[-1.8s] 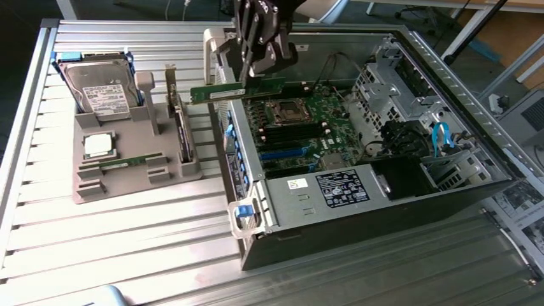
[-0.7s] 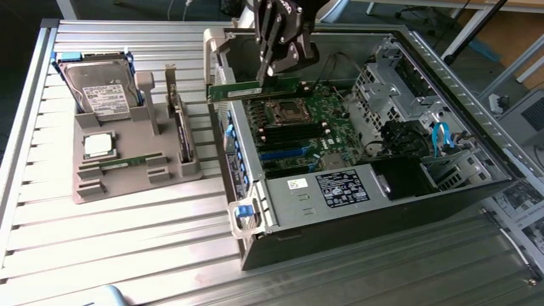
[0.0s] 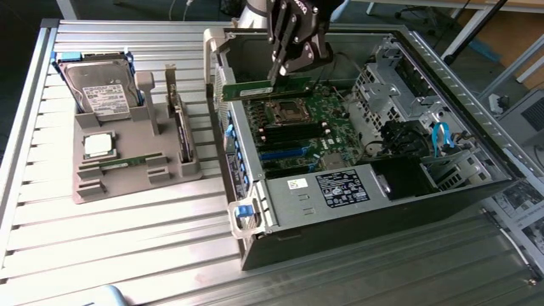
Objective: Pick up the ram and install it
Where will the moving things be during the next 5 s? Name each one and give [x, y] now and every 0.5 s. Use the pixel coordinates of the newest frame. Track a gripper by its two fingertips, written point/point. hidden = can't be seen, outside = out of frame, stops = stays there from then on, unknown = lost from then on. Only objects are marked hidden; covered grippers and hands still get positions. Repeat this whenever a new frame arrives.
green RAM stick: [265, 89] [271, 89] [277, 88] [284, 88] [290, 88] [297, 88] [303, 88] [308, 87] [313, 87] [320, 86] [326, 86]
gripper: [276, 82]/[276, 84] [282, 82]/[283, 83] [288, 82]/[289, 83] [295, 81]/[296, 83] [301, 81]/[302, 82] [308, 80]/[309, 82] [315, 80]/[316, 81] [320, 80]/[321, 81] [325, 79]/[326, 81] [332, 79]/[333, 80] [338, 78]/[339, 80]

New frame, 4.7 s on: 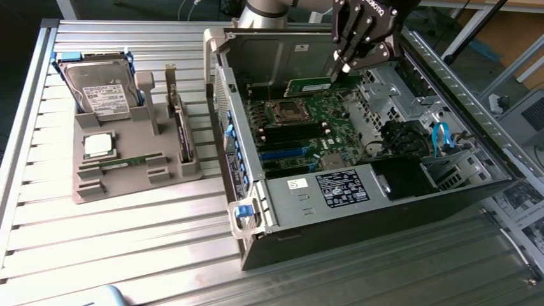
green RAM stick: [323, 86] [328, 86] [333, 85] [339, 85] [346, 84] [352, 84] [358, 83] stops
gripper: [334, 79]/[335, 80] [341, 78]/[342, 80] [346, 78]/[347, 79] [351, 78]/[352, 79] [357, 77]/[358, 79] [364, 77]/[365, 78] [370, 76]/[371, 78] [374, 76]/[375, 77] stops

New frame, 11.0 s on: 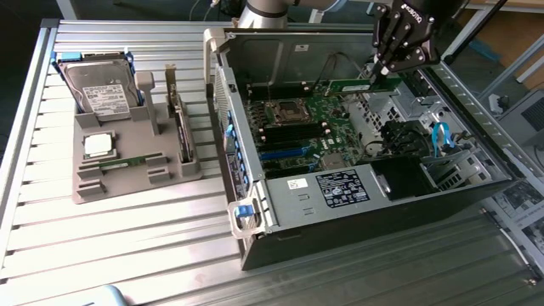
green RAM stick: [363, 87] [361, 87] [358, 88] [356, 88] [354, 89] [352, 90] [350, 90] [348, 91] [346, 91] stops
gripper: [376, 80]/[376, 81] [373, 81]/[374, 82] [371, 81]/[372, 83] [369, 82]/[369, 83] [367, 83]/[368, 84] [364, 83]/[365, 85] [362, 84]/[363, 85] [360, 85]/[361, 86] [357, 85]/[358, 87] [355, 86]/[355, 87] [352, 87]/[352, 88]

